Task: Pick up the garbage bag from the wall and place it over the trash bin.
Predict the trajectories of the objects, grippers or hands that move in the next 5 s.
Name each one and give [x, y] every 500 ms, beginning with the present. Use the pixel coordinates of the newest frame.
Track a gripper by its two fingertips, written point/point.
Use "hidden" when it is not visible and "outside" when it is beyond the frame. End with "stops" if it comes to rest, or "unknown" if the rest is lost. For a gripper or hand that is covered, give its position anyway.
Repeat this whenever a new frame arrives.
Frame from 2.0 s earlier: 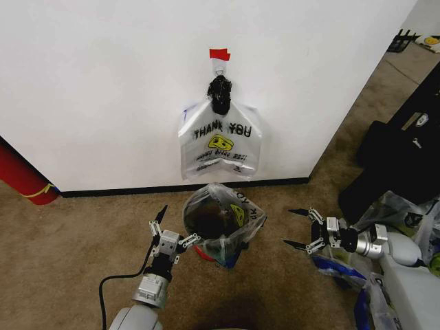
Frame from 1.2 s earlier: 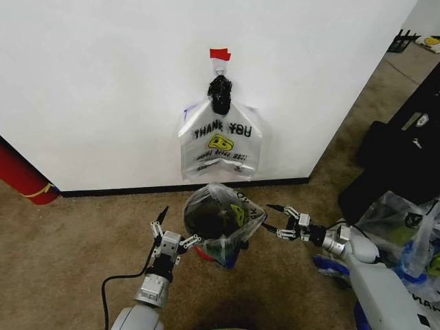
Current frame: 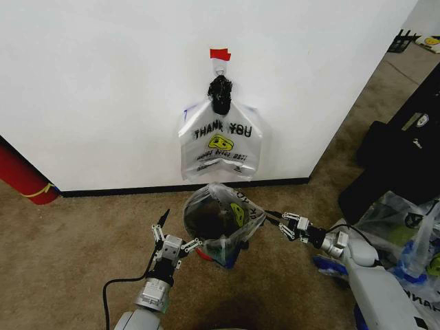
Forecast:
robot's right gripper: [267, 212]/[265, 215] [269, 209]/[266, 221] [265, 207]/[262, 225] [262, 208]/[261, 211] [259, 213]/[259, 213] [253, 216]/[253, 216] [266, 221]/[265, 226] [266, 186]/[256, 185] [253, 178]/[243, 174] [242, 190]/[231, 183] [242, 193]/[231, 187]

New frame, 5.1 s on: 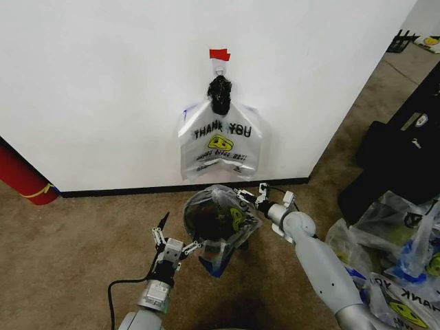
robot's right gripper: [242, 193]/[231, 188] [238, 191]/[233, 189] [236, 188]/[236, 188] [236, 186]/[236, 186] [237, 184]/[237, 184] [237, 184]/[237, 184] [241, 190]/[238, 190] [260, 184]/[250, 196] [257, 178]/[251, 202] [254, 189]/[255, 212] [246, 188]/[247, 209]

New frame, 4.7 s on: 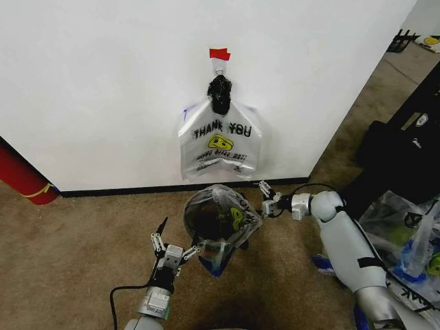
robot's right gripper: [248, 188]/[251, 210] [246, 186]/[245, 207] [242, 192]/[241, 203] [242, 199]/[242, 200] [245, 197]/[245, 198] [241, 206]/[241, 206] stops

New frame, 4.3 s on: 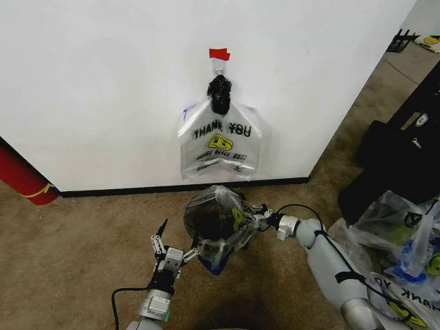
robot's left gripper: [168, 220]/[196, 230] [168, 221]/[196, 230] [168, 221]/[196, 230] [168, 221]/[196, 230] [168, 221]/[196, 230] [168, 221]/[196, 230] [168, 221]/[196, 230] [168, 221]/[196, 230] [143, 206]/[174, 208] [150, 210]/[181, 213] [150, 208]/[181, 212]
robot's right gripper: [241, 207]/[241, 207] [241, 207]/[241, 207] [241, 207]/[241, 207] [241, 207]/[241, 207] [241, 207]/[241, 207] [241, 207]/[241, 207] [241, 207]/[241, 207] [241, 207]/[241, 207] [258, 201]/[257, 203] [268, 202]/[261, 214] [277, 192]/[263, 213]

